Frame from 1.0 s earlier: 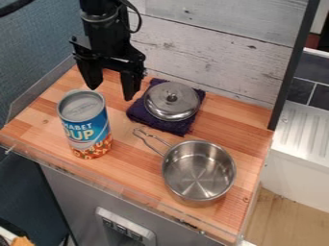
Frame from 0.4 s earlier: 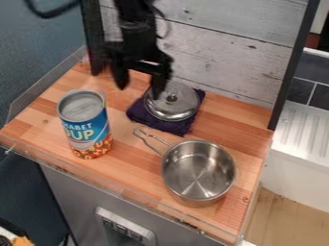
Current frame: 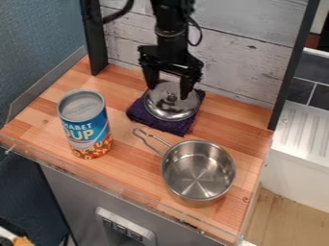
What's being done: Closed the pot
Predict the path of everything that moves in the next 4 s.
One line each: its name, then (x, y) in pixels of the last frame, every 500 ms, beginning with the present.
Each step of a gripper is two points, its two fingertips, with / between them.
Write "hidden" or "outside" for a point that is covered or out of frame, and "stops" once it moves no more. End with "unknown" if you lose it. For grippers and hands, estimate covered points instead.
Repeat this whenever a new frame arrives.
silver pot lid: (172, 101) (172, 102) (175, 102) (182, 100) (190, 130) (198, 156) (197, 167) (196, 170) (198, 169)
purple cloth: (166, 107) (166, 107) (165, 109) (162, 113) stops
black robot gripper: (152, 89)/(184, 100) (162, 96)/(182, 101) (168, 96)/(180, 99) (175, 92)/(188, 96) (183, 123)/(196, 129) (192, 150)/(204, 156) (192, 161)/(203, 167) (190, 165)/(202, 171) (192, 165)/(204, 171)

